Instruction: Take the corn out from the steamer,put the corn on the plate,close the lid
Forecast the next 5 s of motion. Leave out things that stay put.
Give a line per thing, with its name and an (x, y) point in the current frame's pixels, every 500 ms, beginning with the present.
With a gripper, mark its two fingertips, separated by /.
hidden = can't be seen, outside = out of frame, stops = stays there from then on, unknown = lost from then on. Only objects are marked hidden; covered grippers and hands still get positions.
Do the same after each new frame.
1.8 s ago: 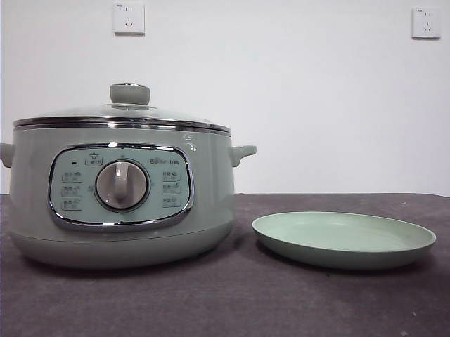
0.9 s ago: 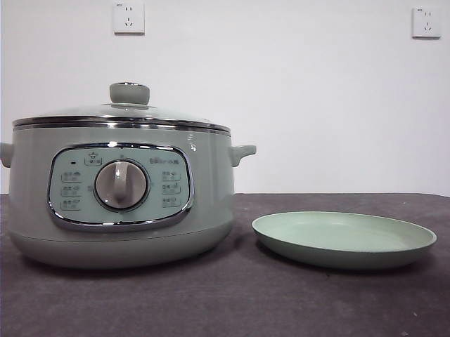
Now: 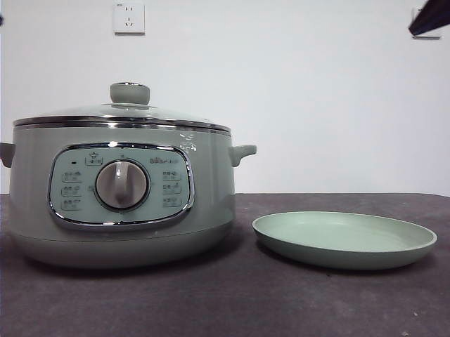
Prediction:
glass steamer lid with knob: (122, 112) (122, 112) (122, 112) (122, 112) (122, 112) (93, 44) hidden hidden hidden hidden hidden
left gripper: (0, 24)/(2, 20) (29, 39)/(46, 23) (69, 53)/(108, 21) (102, 88)/(149, 66) (118, 104)/(157, 96) outside outside outside outside outside outside
right gripper: (409, 29)/(413, 35) (395, 35)/(421, 59) (385, 30)/(432, 71) (383, 29)/(434, 72) (381, 27)/(431, 71) (307, 18)/(352, 69) (193, 53)/(243, 93) (121, 117)/(176, 138) (114, 178)/(165, 185) (133, 188)/(151, 185) (174, 87)/(200, 78)

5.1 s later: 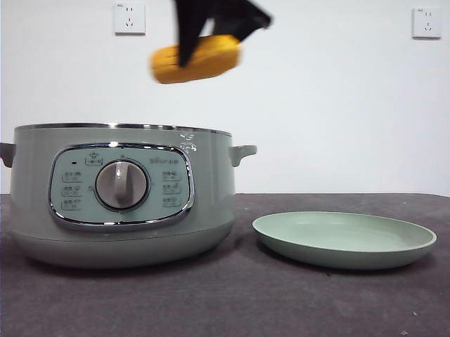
glass steamer lid with knob: hidden (39, 2) (48, 5) (53, 4) (59, 6) (88, 46) (118, 101) (122, 110) stops
yellow corn cob: (195, 60) (309, 95) (349, 177) (345, 226) (348, 230) stops
left gripper: outside outside outside outside outside (81, 22)/(115, 19) (116, 86)/(151, 83) (118, 96)/(154, 93) (115, 78)/(159, 69) outside outside
right gripper: (183, 67)/(210, 56) (298, 108)/(319, 90) (336, 194)/(354, 179) (331, 241)/(354, 228) (317, 244)/(368, 232) (318, 155)/(372, 154) (358, 106)/(414, 107) (370, 109)/(427, 109) (371, 89)/(421, 91) (394, 9)/(406, 12) outside

